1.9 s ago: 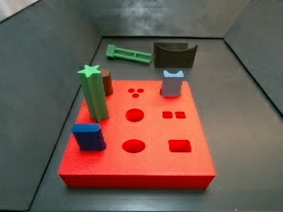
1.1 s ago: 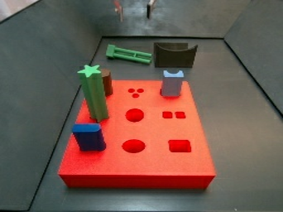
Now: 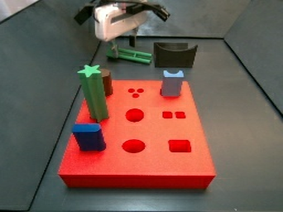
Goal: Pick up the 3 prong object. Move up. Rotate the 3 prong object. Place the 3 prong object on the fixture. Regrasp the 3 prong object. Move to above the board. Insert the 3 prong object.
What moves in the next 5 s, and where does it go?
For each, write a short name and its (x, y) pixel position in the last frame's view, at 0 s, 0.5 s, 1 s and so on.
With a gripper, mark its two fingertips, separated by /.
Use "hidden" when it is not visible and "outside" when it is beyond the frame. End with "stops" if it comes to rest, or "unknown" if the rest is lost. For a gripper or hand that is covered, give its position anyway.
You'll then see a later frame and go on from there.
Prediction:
green three-prong object: (129, 54) (129, 54) (129, 54) (128, 55) (128, 56) (127, 48) (127, 31) (127, 23) stops
gripper: (132, 49)/(118, 58) (132, 55)/(118, 65) (132, 57)/(119, 67) (129, 59)/(123, 63) (130, 58)/(124, 62) (130, 52)/(124, 56) (130, 34)/(124, 38) (131, 26)/(123, 29) (132, 27)/(122, 29) stops

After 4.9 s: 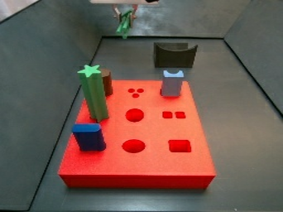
green three-prong object: (126, 23) (126, 23) (126, 23) (125, 23) (125, 23) (125, 23) (126, 24) (128, 25) (128, 27) (127, 33) (126, 38)
gripper: (133, 28)/(121, 28) (132, 29)/(122, 27) (131, 29)/(123, 26) (129, 30)/(125, 26) (127, 30)/(127, 26) (125, 30)/(129, 26) (124, 30)/(130, 26) (122, 29)/(132, 26) (121, 29)/(132, 27) (121, 28)/(133, 28) (121, 39)/(132, 39)

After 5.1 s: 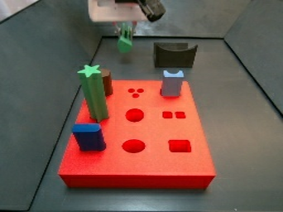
green three-prong object: (126, 39) (126, 52) stops
gripper: (121, 42)/(132, 42) (122, 54)/(133, 54) (116, 49)/(140, 48) (115, 33)/(140, 32) (114, 27)/(139, 24) (115, 30)/(137, 24) (118, 31)/(134, 23) (122, 32)/(130, 23) (127, 32)/(126, 23) (131, 32)/(122, 23) (135, 31)/(118, 24)

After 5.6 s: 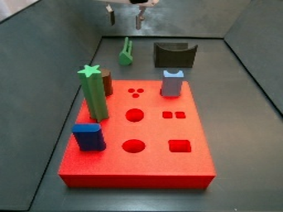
green three-prong object: (126, 52) (126, 52) (126, 52) (126, 50) (125, 47) (125, 41) (124, 25) (123, 8) (128, 2) (139, 3) (151, 4)
gripper: (138, 29)/(115, 26) (139, 27)/(114, 27) (139, 34)/(114, 34) (138, 48)/(115, 48) (132, 55)/(122, 55) (132, 44)/(122, 44) (133, 30)/(121, 31) (132, 11)/(120, 11) (134, 2)/(121, 3) (147, 7)/(134, 7) (158, 9)/(145, 10)

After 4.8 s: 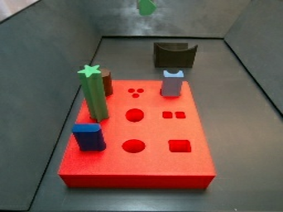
green three-prong object: (146, 4) (159, 2) (171, 1) (177, 1) (178, 6) (178, 24) (178, 37) (179, 44) stops
gripper: (154, 8)/(140, 9) (165, 9)/(151, 10) (176, 6)/(163, 7) (187, 6)/(173, 7) (187, 9)/(173, 9) (184, 33)/(171, 33) (183, 49)/(171, 48) (188, 49)/(166, 48) (194, 36)/(167, 35) (199, 15)/(169, 14) outside

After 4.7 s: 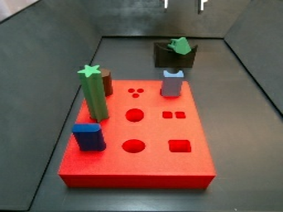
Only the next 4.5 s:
gripper: (201, 12)/(170, 10) outside outside outside outside outside outside outside (196, 19)/(166, 18) (192, 39)/(164, 39)

